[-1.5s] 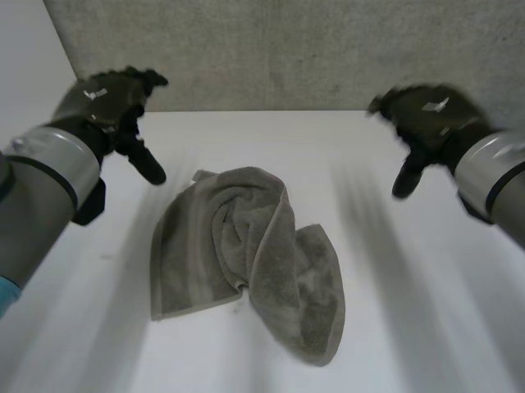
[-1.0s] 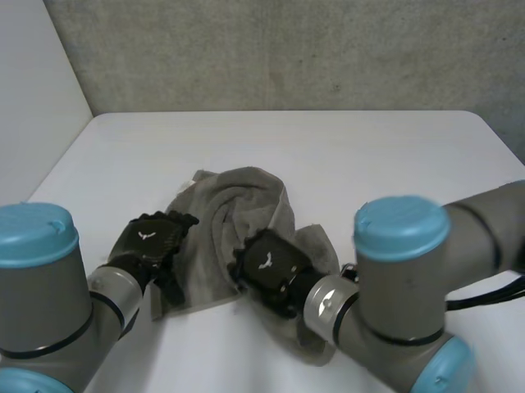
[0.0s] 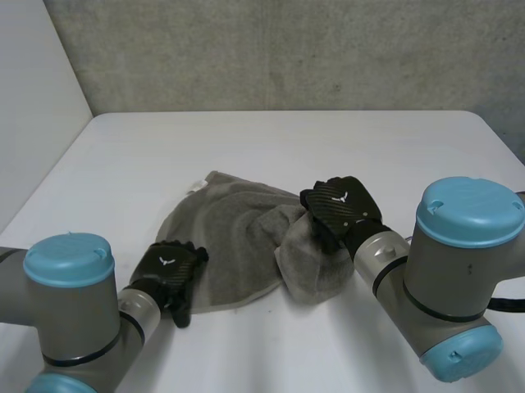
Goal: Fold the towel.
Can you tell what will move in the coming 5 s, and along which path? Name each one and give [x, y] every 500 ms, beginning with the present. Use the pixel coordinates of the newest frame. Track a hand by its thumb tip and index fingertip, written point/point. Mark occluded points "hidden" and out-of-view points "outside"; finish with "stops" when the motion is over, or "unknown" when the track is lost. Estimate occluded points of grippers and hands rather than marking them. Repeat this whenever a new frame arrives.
gray towel: [250, 242] [254, 239] [258, 237] [270, 239] [281, 242] [278, 240] [278, 236] [287, 238] [287, 238] [283, 237] [282, 241]
left hand: [182, 322]/[204, 257] [184, 296]/[201, 253] [185, 271]/[199, 248] [174, 247]/[186, 227] [163, 223]/[174, 206] [156, 216]/[167, 198] [148, 215]/[160, 197] [144, 218]/[155, 200] [144, 219]/[155, 201] [145, 219]/[156, 201] [137, 225]/[149, 206]
right hand: [330, 247]/[310, 219] [332, 247]/[312, 219] [334, 246]/[313, 218] [367, 232]/[343, 187] [399, 218]/[372, 155] [347, 262]/[311, 213] [364, 248]/[344, 220] [419, 245]/[393, 205] [450, 283]/[415, 232] [447, 259]/[423, 230] [450, 266]/[423, 228]

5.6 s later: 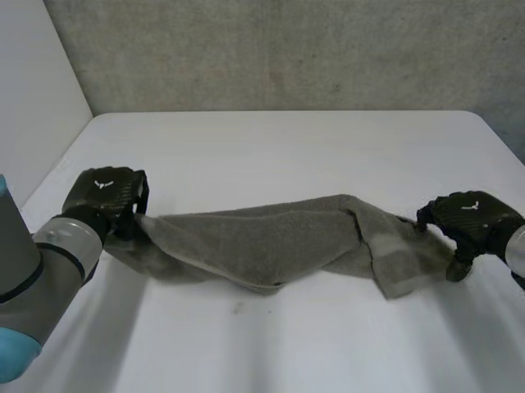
gray towel: [281, 245] [279, 245] [291, 242] [288, 243] [266, 174] [256, 129] [251, 259] stops
left hand: [127, 231]/[141, 211] [127, 235]/[140, 215] [108, 233]/[126, 213] [102, 205]/[121, 187] [101, 135]/[114, 116] [91, 116]/[102, 96] [112, 177]/[124, 161] [124, 193]/[135, 176] stops
right hand: [454, 275]/[422, 226] [446, 285]/[421, 241] [481, 231]/[460, 202] [482, 177]/[466, 157] [451, 133]/[438, 109] [452, 115]/[437, 96] [428, 168]/[412, 143] [422, 219]/[396, 159] [392, 323]/[363, 280] [393, 311]/[365, 277] [392, 298]/[368, 269]

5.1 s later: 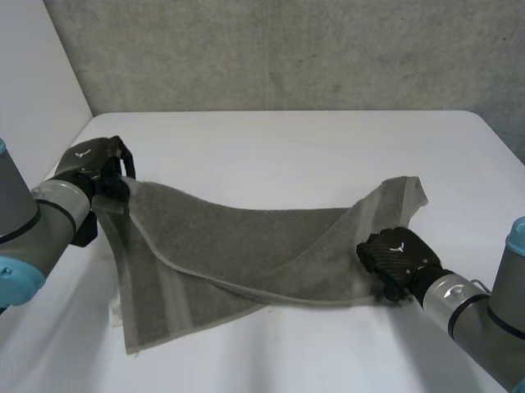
gray towel: [253, 256] [254, 257] [253, 256] [245, 251] [238, 246] [258, 209] [268, 83] [269, 203] [277, 212] [277, 211] [280, 225]
left hand: [121, 193]/[132, 177] [121, 195]/[133, 179] [118, 196]/[130, 180] [99, 196]/[114, 179] [80, 196]/[98, 179] [118, 165]/[132, 148] [104, 88]/[113, 64] [132, 220]/[143, 204] [127, 236]/[139, 218] [126, 236]/[138, 218] [114, 262]/[129, 242]
right hand: [392, 295]/[369, 267] [387, 306]/[364, 271] [391, 304]/[368, 265] [436, 250]/[413, 218] [482, 195]/[459, 172] [435, 144]/[416, 128] [422, 74]/[407, 57] [403, 233]/[382, 205] [415, 266]/[389, 226] [422, 267]/[397, 232] [442, 266]/[422, 244]

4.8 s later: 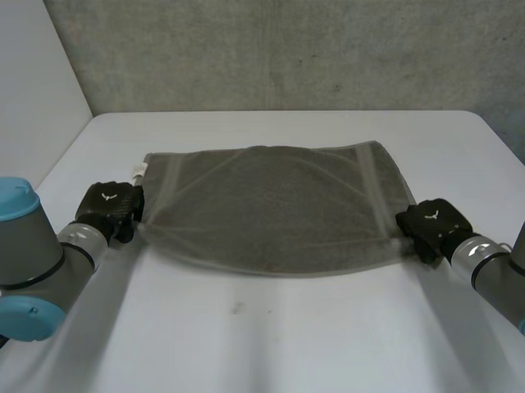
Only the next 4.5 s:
gray towel: [277, 210] [283, 248] [275, 232] [276, 224] [276, 223] [276, 223] [276, 222] [276, 220] [276, 220] [361, 226]
left hand: [126, 237]/[138, 219] [97, 299]/[116, 277] [120, 234]/[136, 216] [138, 212]/[150, 196] [140, 203]/[156, 152] [128, 202]/[145, 146] [131, 247]/[148, 217] [136, 242]/[157, 184] [132, 246]/[155, 187] [128, 245]/[151, 181]
right hand: [426, 256]/[405, 232] [468, 280]/[448, 263] [430, 223]/[409, 205] [418, 203]/[400, 186] [419, 176]/[400, 130] [433, 169]/[414, 120] [417, 227]/[399, 209] [411, 231]/[386, 179] [431, 242]/[411, 220] [523, 192]/[517, 165]

